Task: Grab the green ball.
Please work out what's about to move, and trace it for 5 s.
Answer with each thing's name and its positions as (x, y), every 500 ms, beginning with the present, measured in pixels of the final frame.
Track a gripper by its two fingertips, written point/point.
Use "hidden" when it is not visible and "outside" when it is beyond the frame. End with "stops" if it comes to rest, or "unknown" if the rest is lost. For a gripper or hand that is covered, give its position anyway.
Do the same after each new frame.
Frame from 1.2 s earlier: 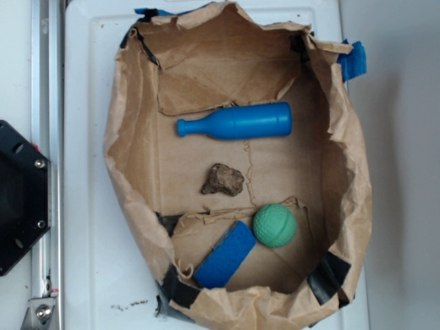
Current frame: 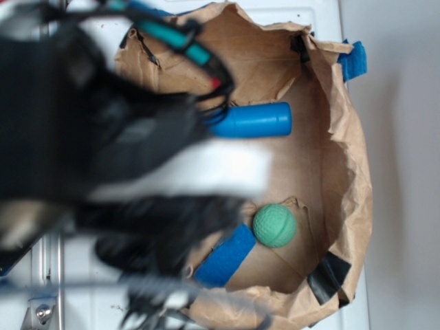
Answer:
green ball: (274, 225) (274, 225) (274, 225) (274, 225) (274, 225) (274, 225) hidden hidden hidden hidden (280, 208)
robot's right gripper: (173, 151)/(176, 249) (189, 142)/(191, 237) (189, 142)/(191, 237) (228, 126)/(227, 211) (252, 124)/(246, 197) (250, 161)/(233, 222) (253, 194)/(231, 254) (304, 196)/(284, 255) (312, 184)/(294, 240) (292, 191)/(278, 229) (281, 189)/(270, 221)

